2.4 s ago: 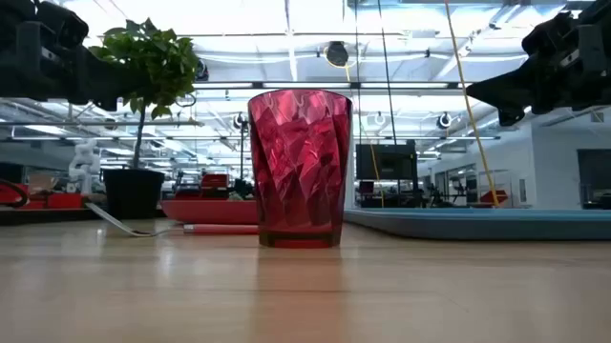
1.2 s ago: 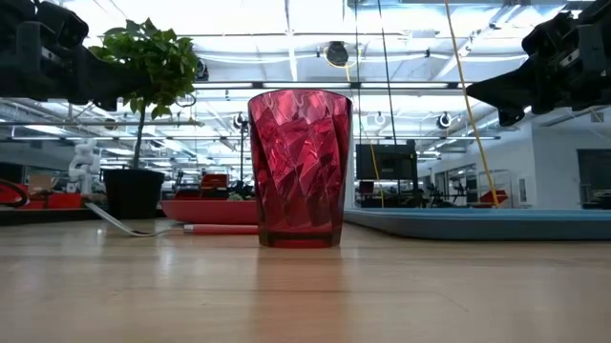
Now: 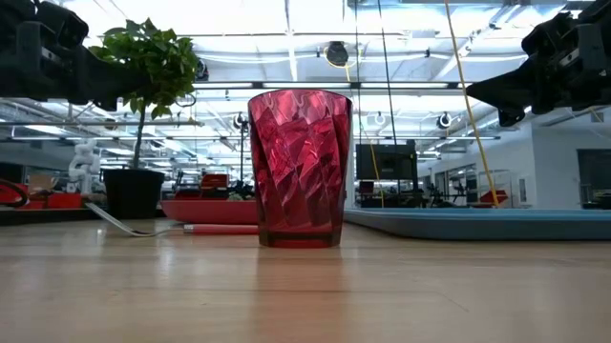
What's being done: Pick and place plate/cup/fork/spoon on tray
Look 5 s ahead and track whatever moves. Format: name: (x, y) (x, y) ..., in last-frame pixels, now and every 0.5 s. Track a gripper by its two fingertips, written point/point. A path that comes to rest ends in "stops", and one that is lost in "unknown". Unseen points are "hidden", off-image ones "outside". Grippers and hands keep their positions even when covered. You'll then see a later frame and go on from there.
robot's left gripper: (151, 79)/(151, 79) (151, 79)/(151, 79) (151, 79)/(151, 79) (151, 79)/(151, 79) (150, 61)/(149, 60) outside outside (181, 28)/(180, 27) (191, 26)/(190, 26) (200, 19)/(199, 18) (208, 8)/(208, 8)
robot's right gripper: (468, 114)/(468, 114) (478, 36)/(478, 36) outside outside outside outside (304, 42)/(304, 42) (293, 66)/(294, 71) (305, 10)/(303, 32) (320, 7)/(316, 31) (300, 62)/(298, 79)

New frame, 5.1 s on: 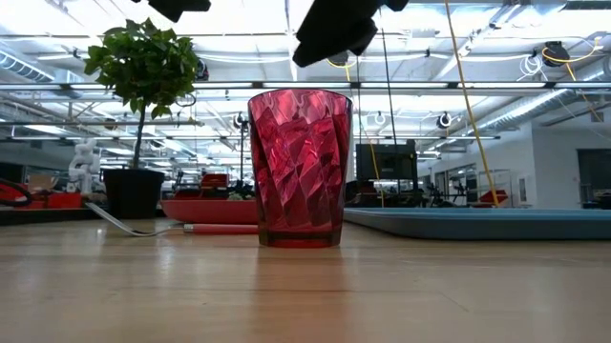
red faceted translucent cup: (300, 168) (300, 168) (316, 168) (313, 154) (336, 137) (376, 118) (415, 108) (434, 117) (442, 119) (453, 139) (463, 159)
robot's left gripper: (211, 8)/(210, 8) (220, 2)/(220, 1) outside outside outside outside outside outside outside stops
robot's right gripper: (302, 64)/(300, 81) (309, 114)/(305, 122) (307, 158)/(304, 160) (312, 158)/(311, 158) (341, 85)/(341, 85) (388, 71)/(388, 71) (409, 105)/(409, 105) (424, 116)/(425, 116) (428, 117)/(429, 117) (436, 139)/(437, 139) (447, 159)/(448, 159)

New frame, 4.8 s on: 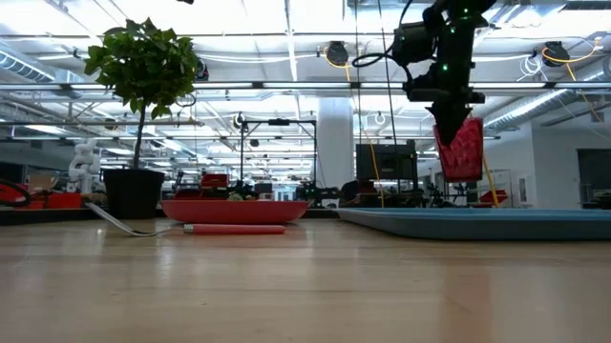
red faceted translucent cup: (459, 151) (467, 170) (467, 181) (465, 186) stops
robot's left gripper: outside outside outside outside outside outside outside (233, 11)/(233, 11) (257, 87)/(256, 88) (242, 173)/(236, 183) (252, 200)/(248, 210)
robot's right gripper: (445, 150)/(446, 150) (448, 171)/(448, 171) (452, 180)/(452, 179) (449, 179)/(453, 178) (439, 176)/(446, 175) (433, 172)/(446, 171) (420, 123)/(433, 126) (404, 86)/(412, 95) (437, 144)/(439, 151) (455, 148)/(455, 156) (461, 136)/(459, 147)

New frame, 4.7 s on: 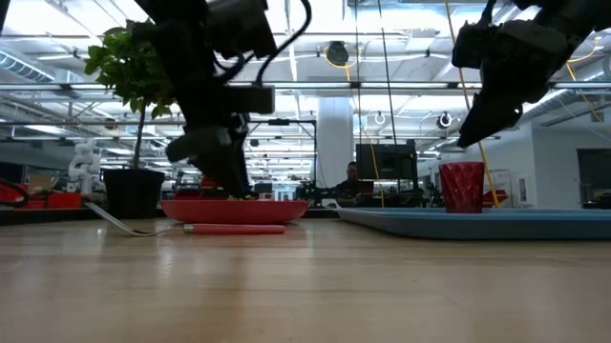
red plate: (235, 212) (235, 212) (279, 173) (332, 133) (408, 100) (458, 144) (479, 182) (460, 196) (456, 201) (452, 207) (451, 209)
robot's left gripper: (247, 188)/(241, 198) (254, 207)/(250, 215) (263, 203)/(263, 204) (312, 130)/(312, 130) (384, 113)/(383, 113) (434, 157)/(433, 159) (445, 187)/(445, 189) (434, 191)/(433, 194) (429, 191)/(428, 194) (433, 184)/(433, 193) (412, 102)/(416, 102)
robot's right gripper: (458, 143)/(457, 153) (462, 136)/(461, 148) (461, 138)/(460, 148) (447, 81)/(444, 99) outside/(451, 19) outside/(446, 9) outside/(450, 4) outside/(452, 1) stops

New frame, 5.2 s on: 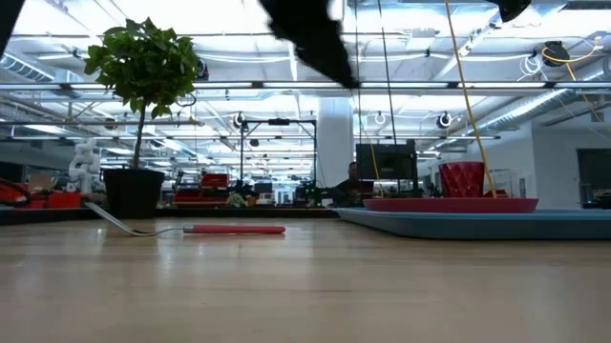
fork with red handle: (187, 227) (187, 227) (187, 227) (187, 227) (189, 228) (214, 194) (270, 219) (283, 229) (284, 230) (286, 230) (282, 201)
robot's left gripper: (349, 87)/(344, 76) (154, 169)/(124, 173) (193, 216)/(182, 227) (200, 231)/(194, 241) (197, 239)/(188, 248) (209, 205)/(206, 206) (274, 72)/(274, 72) (249, 157)/(243, 158) (267, 237)/(253, 244) (264, 244)/(262, 244) (267, 188)/(264, 189)
robot's right gripper: outside outside outside outside outside outside outside (383, 6)/(387, 20) (384, 8)/(388, 22) (380, 15)/(385, 27) (354, 56)/(360, 68)

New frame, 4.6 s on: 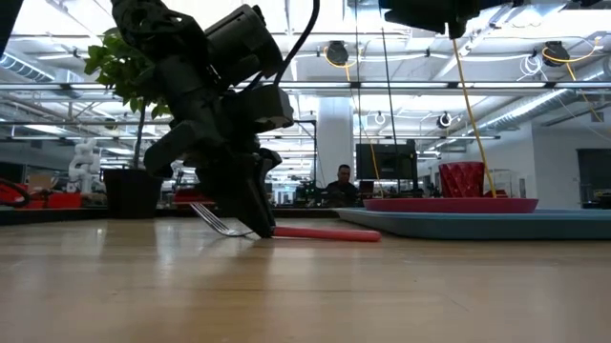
fork with red handle: (286, 230) (281, 194) (279, 169) (281, 167) (289, 159) (313, 133) (338, 106) (344, 97) (350, 89) (357, 80) (359, 70)
robot's left gripper: (265, 239)/(264, 239) (269, 176)/(267, 177) (270, 171)/(268, 173) (271, 171)/(269, 173) (275, 167)/(273, 169) (275, 159)/(272, 162) (267, 69)/(270, 66) (313, 75)/(322, 70) (351, 76)/(366, 60) (359, 86)/(373, 69) (369, 74)/(371, 72)
robot's right gripper: (379, 17)/(384, 30) (347, 70)/(350, 82) (315, 155)/(319, 152) (304, 182)/(309, 174) (319, 192)/(320, 187) (324, 184)/(325, 181) (360, 128)/(363, 126) (364, 103)/(369, 102) (370, 104)/(375, 104) (365, 113)/(370, 113) (361, 112)/(367, 111)

